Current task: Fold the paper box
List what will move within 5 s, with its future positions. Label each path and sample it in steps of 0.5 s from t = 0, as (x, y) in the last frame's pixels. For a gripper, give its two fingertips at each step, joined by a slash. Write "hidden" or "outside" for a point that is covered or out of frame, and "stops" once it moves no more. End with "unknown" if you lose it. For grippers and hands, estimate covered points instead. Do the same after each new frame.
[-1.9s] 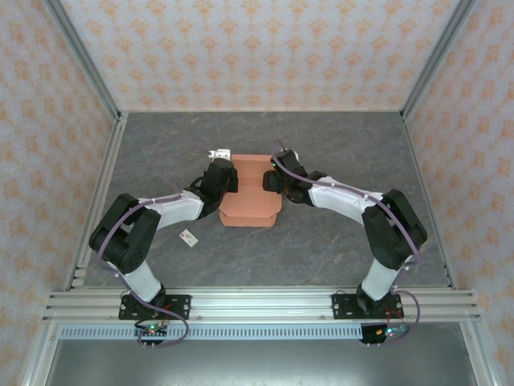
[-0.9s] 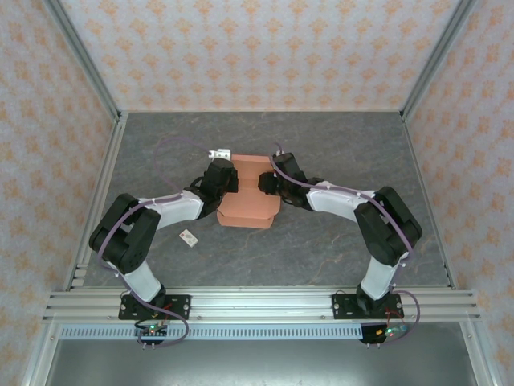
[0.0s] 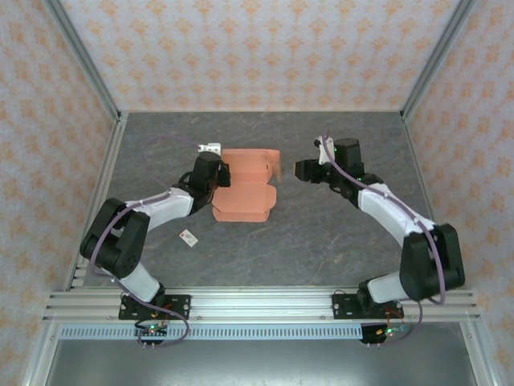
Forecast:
salmon paper box: (245, 184) (246, 186) (246, 186) (246, 186) (248, 185) (249, 184) (250, 185) (250, 185) (249, 186) (247, 191) (241, 205)
robot's left gripper: (221, 166)/(223, 166) (222, 167)/(224, 167) (223, 167)/(224, 167) (223, 168)/(224, 168) (223, 168)/(224, 168) (224, 169)/(225, 169) (226, 168)/(227, 168) (227, 169)/(228, 169) (225, 168)/(227, 168) (224, 172)/(226, 172) (224, 190)/(225, 190)
robot's right gripper: (295, 167)/(307, 165) (281, 174)/(290, 170) (278, 170)/(284, 167) (271, 173)/(276, 170) (267, 168)/(272, 165) (268, 164)/(272, 162) (271, 159)/(273, 158) (271, 159)/(277, 158) (261, 161)/(276, 159) (261, 174)/(279, 170) (295, 179)/(314, 178)

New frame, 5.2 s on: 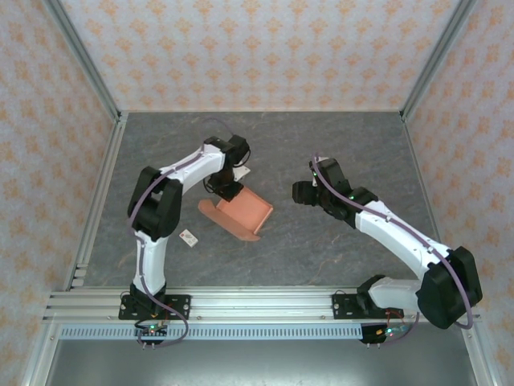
salmon paper box: (239, 212) (242, 211) (246, 210) (253, 209) (258, 207) stops
robot's left gripper: (226, 198)/(227, 199) (230, 202)/(231, 203) (233, 200)/(234, 201) (245, 192)/(246, 193) (257, 189)/(258, 197) (258, 182)/(260, 197) (261, 158)/(268, 173) (212, 157)/(230, 163) (194, 217)/(206, 216) (224, 241)/(231, 240) (234, 236)/(240, 236)
robot's right gripper: (298, 189)/(316, 188) (298, 190)/(316, 189) (299, 191)/(317, 191) (314, 189)/(333, 190) (321, 191)/(341, 192) (321, 190)/(341, 191) (307, 190)/(326, 191) (260, 181)/(274, 180) (261, 187)/(270, 187) (262, 187)/(270, 187) (265, 189)/(271, 190)

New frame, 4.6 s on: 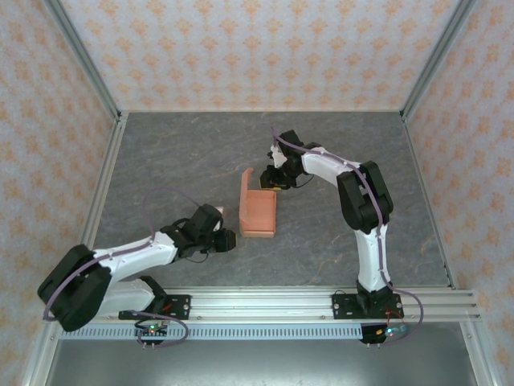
salmon paper box: (258, 207) (260, 205) (262, 202) (261, 197) stops
robot's left gripper: (227, 241)/(234, 240) (235, 236)/(240, 236) (232, 224)/(237, 224) (228, 204)/(233, 203) (224, 188)/(229, 187) (213, 191)/(220, 190) (176, 187)/(190, 182) (157, 171)/(175, 163) stops
robot's right gripper: (263, 187)/(270, 188) (265, 189)/(271, 190) (273, 187)/(280, 187) (283, 192)/(291, 193) (286, 200)/(294, 202) (294, 196)/(305, 198) (239, 219)/(253, 211) (192, 240)/(208, 229) (187, 242)/(198, 233) (196, 239)/(203, 233) (242, 208)/(249, 202)

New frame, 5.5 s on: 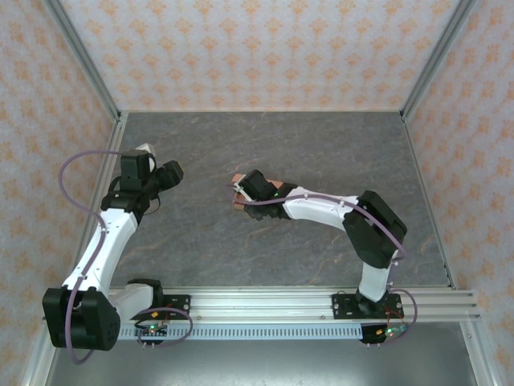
salmon paper box: (258, 195) (259, 191) (259, 189) (259, 189) (259, 188) (259, 188) (259, 188) (259, 187) stops
robot's left gripper: (159, 176)/(176, 168) (160, 177)/(178, 169) (164, 179)/(182, 173) (173, 184)/(190, 178) stops
robot's right gripper: (253, 205)/(259, 199) (253, 203)/(261, 194) (253, 198)/(263, 188) (256, 208)/(263, 199) (255, 205)/(263, 194) (256, 200)/(263, 190) (255, 204)/(262, 193) (258, 198)/(264, 189) (255, 203)/(264, 190) (260, 200)/(266, 189) (260, 196)/(266, 188)

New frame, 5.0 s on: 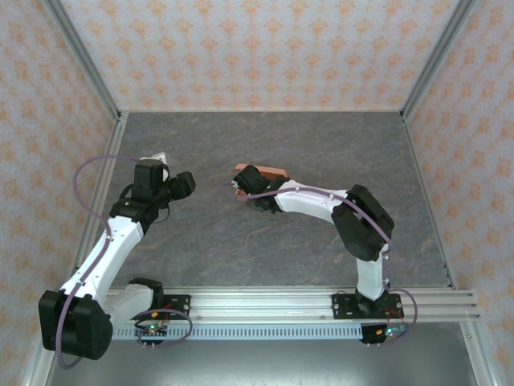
robot's left gripper: (171, 184)/(189, 178) (171, 184)/(189, 179) (180, 188)/(198, 185) (241, 207)/(258, 211) (253, 192)/(269, 195) (250, 194)/(265, 196) (249, 192)/(259, 193) (251, 190)/(260, 191) (255, 184)/(264, 185) (253, 185)/(266, 187) (245, 194)/(262, 197)
robot's right gripper: (260, 197)/(266, 188) (259, 189)/(265, 182) (254, 194)/(265, 187) (285, 172)/(303, 168) (301, 174)/(320, 172) (301, 175)/(319, 172) (300, 176)/(318, 173) (300, 176)/(318, 174) (299, 178)/(317, 176) stops

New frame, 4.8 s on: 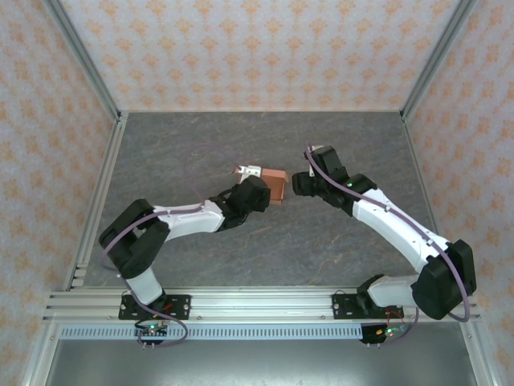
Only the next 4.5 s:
salmon paper box: (260, 185) (260, 185) (260, 183) (260, 181) (260, 179) (261, 177) (261, 175) (262, 171) stops
robot's left gripper: (249, 188)/(264, 190) (215, 182)/(233, 184) (207, 182)/(223, 186) (215, 178)/(230, 182) (219, 173)/(234, 177) (219, 173)/(233, 177) (222, 169)/(234, 173) (227, 159)/(237, 163) (231, 161)/(236, 164) (233, 157)/(236, 158)
robot's right gripper: (298, 180)/(316, 178) (290, 185)/(307, 181) (297, 187)/(308, 185) (289, 187)/(298, 186) (287, 175)/(295, 173) (287, 171)/(293, 169) (288, 164)/(293, 162) (286, 160)/(291, 159) (286, 158)/(290, 157) (297, 160)/(304, 158)

